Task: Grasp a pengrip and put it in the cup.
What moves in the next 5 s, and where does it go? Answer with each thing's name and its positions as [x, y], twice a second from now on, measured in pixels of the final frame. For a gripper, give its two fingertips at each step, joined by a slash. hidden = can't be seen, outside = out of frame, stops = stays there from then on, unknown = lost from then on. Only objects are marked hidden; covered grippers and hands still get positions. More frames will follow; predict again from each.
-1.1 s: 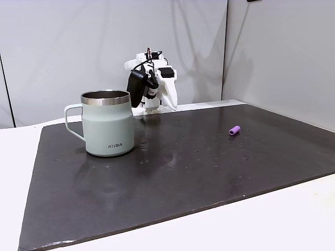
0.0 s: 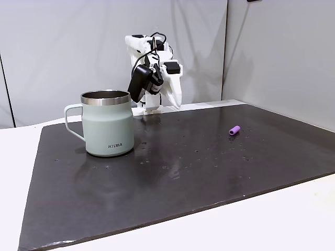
purple pen grip: [234, 130] [234, 130] [234, 130] [234, 130] [234, 130] [227, 124] [217, 117] [167, 79] [109, 68] [100, 71] hidden
white robot gripper: [177, 109]/[180, 108] [197, 122]/[199, 121] [219, 122]/[221, 121] [230, 124]/[238, 122] [231, 127]/[243, 127] [225, 123]/[234, 123] [217, 117]/[222, 117] [171, 81]/[173, 82] [119, 72]/[118, 72] [111, 75]/[110, 76] [113, 76]/[111, 81]

